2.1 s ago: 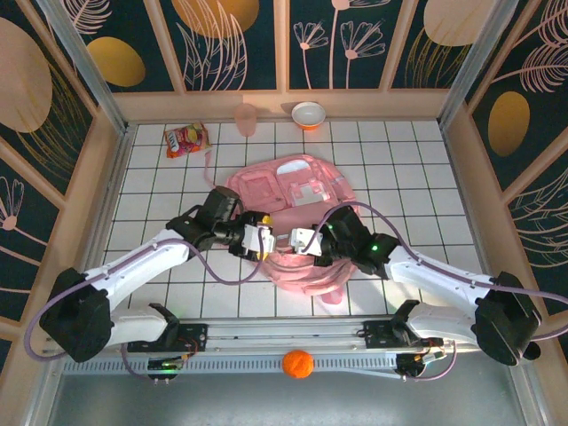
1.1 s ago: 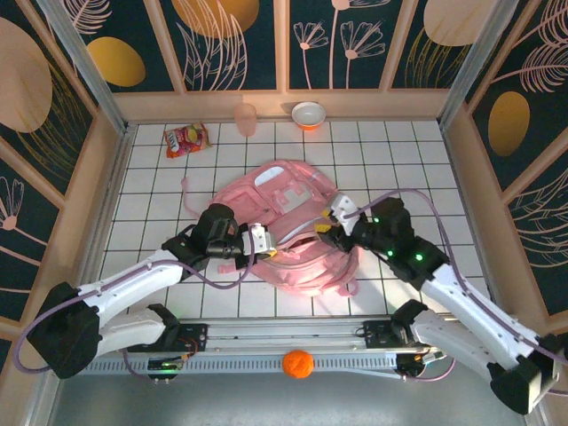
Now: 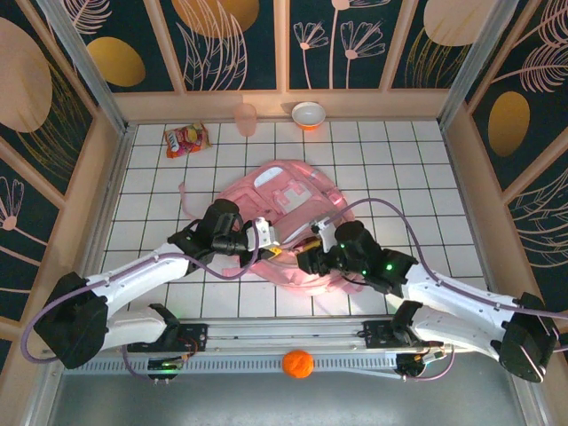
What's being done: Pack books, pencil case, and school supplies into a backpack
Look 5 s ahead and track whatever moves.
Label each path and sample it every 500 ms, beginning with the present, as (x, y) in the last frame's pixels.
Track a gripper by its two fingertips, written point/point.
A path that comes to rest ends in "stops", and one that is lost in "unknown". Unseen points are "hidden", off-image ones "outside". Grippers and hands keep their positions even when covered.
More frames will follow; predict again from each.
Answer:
robot's left gripper: (280, 247)/(280, 248) (280, 248)/(280, 248) (282, 242)/(282, 242) (275, 240)/(275, 241) (260, 224)/(272, 241) (222, 232)/(237, 227) (229, 202)/(247, 196) (248, 197)/(260, 214) (275, 235)/(277, 258) (279, 249)/(279, 249) (281, 249)/(281, 250)
robot's right gripper: (295, 256)/(303, 250) (296, 255)/(297, 254) (308, 248)/(308, 248) (317, 242)/(317, 242) (315, 251)/(315, 251) (309, 260)/(309, 260) (293, 267)/(293, 267) (291, 262)/(291, 262) (291, 260)/(291, 260) (291, 258)/(291, 258) (291, 257)/(294, 256)

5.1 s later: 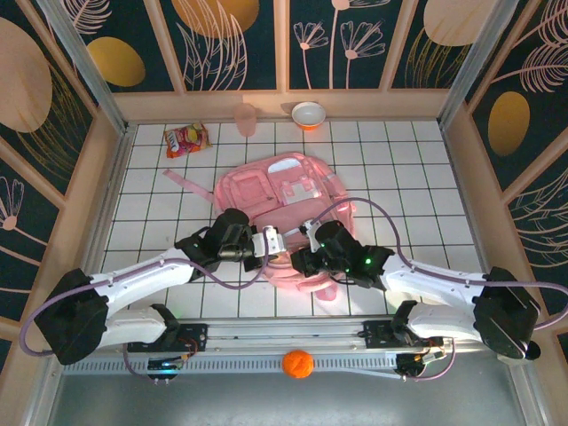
pink backpack: (288, 218) (283, 220) (279, 220) (278, 220) (278, 220) (277, 221) (272, 223) (269, 226) (267, 227) (266, 228) (262, 229)
robot's left gripper: (281, 249)/(281, 249) (271, 243)/(271, 243) (263, 229)/(270, 246) (292, 231)/(297, 250) (295, 240)/(296, 242) (294, 239)/(295, 241) (285, 237)/(285, 238) (270, 231)/(275, 246) (290, 236)/(295, 258) (292, 243)/(292, 244) (289, 248)/(289, 249)
robot's right gripper: (291, 257)/(294, 255) (304, 246)/(304, 246) (309, 246)/(309, 246) (308, 247)/(308, 247) (307, 247)/(307, 246) (301, 245)/(304, 244) (310, 242)/(310, 242) (312, 244)/(312, 244) (305, 253)/(305, 253) (312, 244)/(312, 244) (310, 234)/(310, 234)

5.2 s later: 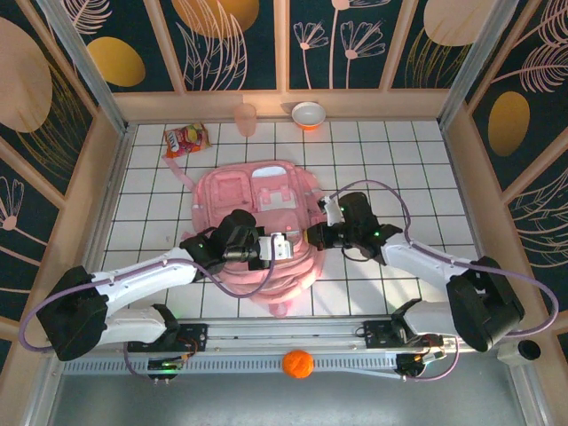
pink backpack: (261, 229) (262, 229) (262, 229) (263, 229) (274, 228) (290, 225) stops
robot's left gripper: (287, 249)/(287, 250) (268, 224)/(284, 252) (197, 196)/(224, 188) (196, 214)/(212, 205) (221, 213)/(231, 209) (243, 202)/(256, 197) (164, 167)/(198, 158) (149, 220)/(182, 211) (150, 201)/(182, 195) (148, 194)/(180, 187) (149, 194)/(180, 187)
robot's right gripper: (306, 233)/(306, 233) (311, 203)/(322, 201) (303, 185)/(317, 185) (310, 192)/(325, 197) (321, 206)/(329, 210) (344, 205)/(354, 211) (386, 157)/(416, 170) (385, 206)/(416, 212) (377, 202)/(408, 203) (384, 189)/(414, 191) (383, 189)/(414, 191)

